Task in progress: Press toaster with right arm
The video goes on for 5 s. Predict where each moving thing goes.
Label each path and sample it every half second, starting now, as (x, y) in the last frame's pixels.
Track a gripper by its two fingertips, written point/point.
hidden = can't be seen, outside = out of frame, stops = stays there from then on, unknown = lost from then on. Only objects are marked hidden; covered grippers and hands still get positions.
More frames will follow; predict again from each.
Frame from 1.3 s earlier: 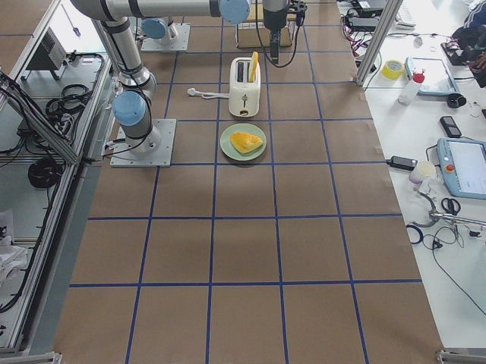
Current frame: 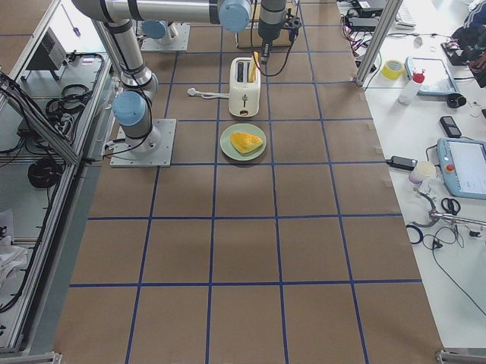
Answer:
black robot gripper: (264, 64)/(264, 62) (256, 79)/(256, 77) (248, 93)/(249, 91) (246, 98)/(246, 97) (245, 101)/(246, 100) (245, 104)/(246, 102) (245, 105)/(246, 103) (245, 106)/(246, 104) (245, 107)/(246, 105) (248, 105)/(249, 103) (251, 103)/(252, 101)

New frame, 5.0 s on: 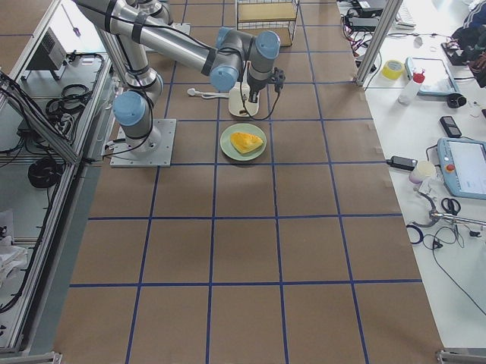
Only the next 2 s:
black robot gripper: (251, 102)/(252, 101) (258, 84)/(259, 82) (265, 66)/(265, 64) (269, 56)/(269, 54) (270, 55)/(270, 53)

